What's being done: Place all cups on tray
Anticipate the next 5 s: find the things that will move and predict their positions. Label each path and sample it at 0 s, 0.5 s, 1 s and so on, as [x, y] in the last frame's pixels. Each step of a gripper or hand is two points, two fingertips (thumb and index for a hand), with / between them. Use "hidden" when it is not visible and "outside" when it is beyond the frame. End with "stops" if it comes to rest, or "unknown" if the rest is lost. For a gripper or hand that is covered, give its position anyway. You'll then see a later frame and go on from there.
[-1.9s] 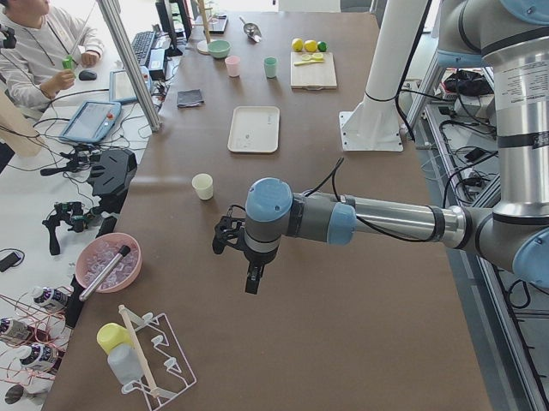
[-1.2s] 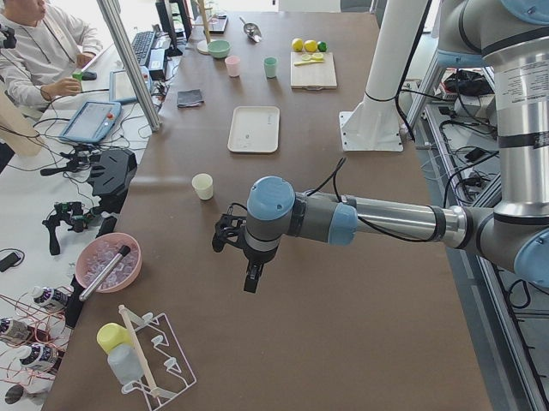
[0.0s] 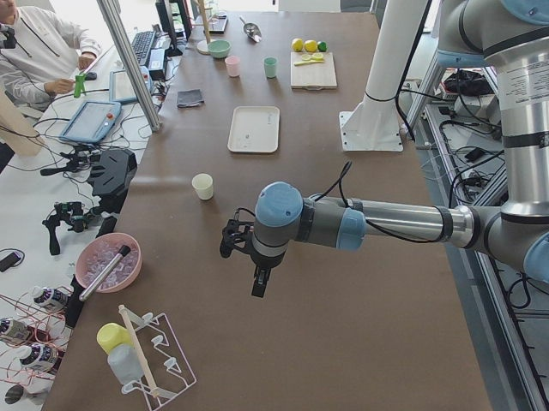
blue cup: hidden hidden hidden hidden hidden hidden hidden hidden [280, 196] [280, 196] [276, 180]
hand on the right: [80, 63]/[82, 69] [80, 63]/[82, 69] [80, 63]/[82, 69] [79, 63]/[82, 69] [79, 63]/[82, 69] [67, 48]/[68, 51] [37, 8]/[32, 3] [39, 6]/[34, 2] stops
robot's left gripper: [258, 290]/[265, 260] [259, 291]/[267, 260] [259, 290]/[267, 259] [260, 290]/[268, 260] [261, 287]/[268, 257] [259, 262]/[264, 233] [264, 232]/[267, 208] [271, 212]/[273, 191] [272, 209]/[274, 190] [275, 209]/[277, 193] [279, 197]/[279, 196]
robot's right gripper: [275, 5]/outside [276, 6]/outside [277, 7]/[274, 1] [277, 8]/[274, 2] [278, 9]/[274, 3] [278, 11]/[274, 5] [274, 18]/[270, 12] [271, 26]/[267, 20] [270, 31]/[267, 24] [270, 33]/[267, 27] [268, 38]/[265, 32]

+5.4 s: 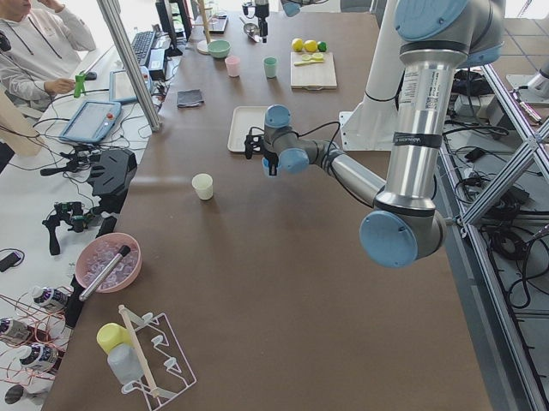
blue cup: [271, 164] [262, 136] stops
green cup: [270, 67] [270, 67] [270, 67] [270, 67] hidden hidden hidden hidden [264, 106] stops
robot's left gripper: [271, 171]/[271, 170] [262, 140]/[262, 140] [264, 137]/[264, 137] [264, 140]/[264, 139] [258, 137]/[258, 122] [252, 151]/[255, 135] [241, 181]/[247, 164] [237, 189]/[243, 172] [221, 191]/[225, 173] [200, 194]/[204, 176] [201, 203]/[205, 185]
robot's right gripper: [265, 44]/[262, 38] [268, 55]/[265, 48] [271, 62]/[269, 55] [271, 63]/[270, 60] [268, 62]/[268, 62] [256, 68]/[256, 68] [264, 90]/[264, 90] [266, 99]/[266, 99] [260, 94]/[261, 88] [244, 70]/[245, 61] [240, 61]/[242, 52]

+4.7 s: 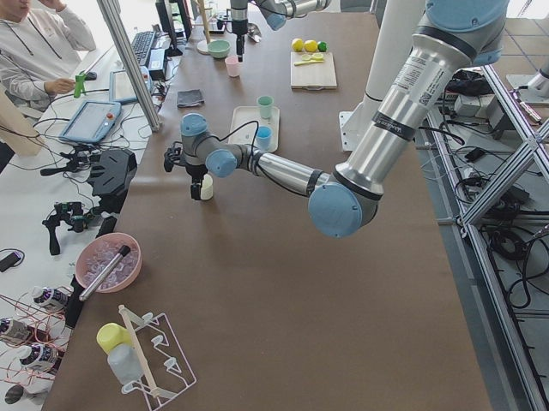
pale yellow cup: [202, 186] [202, 186] [204, 175] [211, 142] [224, 133] [232, 133] [240, 133] [240, 133] [240, 133] [240, 133] hidden
hand on the right: [45, 4]/[39, 0] [45, 4]/[39, 0] [46, 4]/[42, 0] [49, 3]/[45, 0] [47, 4]/[43, 0] [43, 6]/[39, 1] [40, 7]/[35, 2] [40, 13]/[36, 7] [68, 22]/[69, 17] [99, 31]/[106, 26] outside
robot's left gripper: [198, 199]/[202, 181] [204, 204]/[207, 187] [205, 190]/[206, 184] [210, 150]/[210, 149] [235, 137]/[235, 136] [242, 138]/[242, 135] [243, 135]/[243, 119] [237, 128]/[237, 111] [237, 128]/[238, 110] [232, 144]/[235, 125] [224, 179]/[231, 158]
robot's right gripper: [241, 63]/[243, 55] [240, 60]/[241, 51] [238, 57]/[240, 49] [234, 48]/[236, 40] [234, 44]/[235, 35] [234, 48]/[236, 39] [236, 57]/[237, 48] [239, 62]/[240, 56] [238, 62]/[239, 61] [233, 65]/[233, 65] [248, 93]/[248, 93]

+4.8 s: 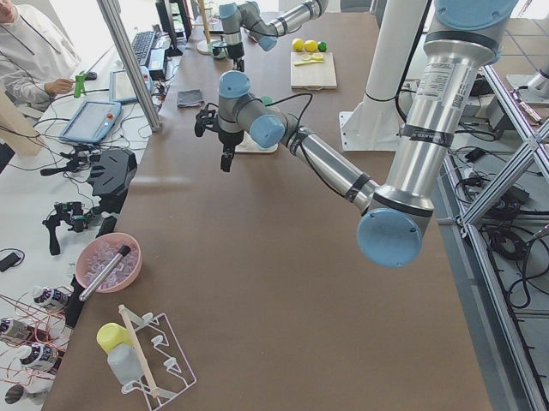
robot's left gripper: [227, 170]/[232, 149] [222, 186]/[230, 164] [223, 186]/[230, 164] [224, 192]/[232, 171] [226, 236]/[238, 212] [245, 291]/[258, 261] [251, 305]/[263, 274] [250, 307]/[262, 276] [247, 301]/[260, 270] stops
robot's right gripper: [242, 84]/[242, 84] [253, 101]/[253, 101] [250, 102]/[251, 100] [236, 81]/[240, 74] [245, 42]/[246, 36] [266, 14]/[264, 8] [272, 4]/outside [273, 4]/outside [275, 6]/[274, 0] [277, 5]/outside [280, 4]/outside

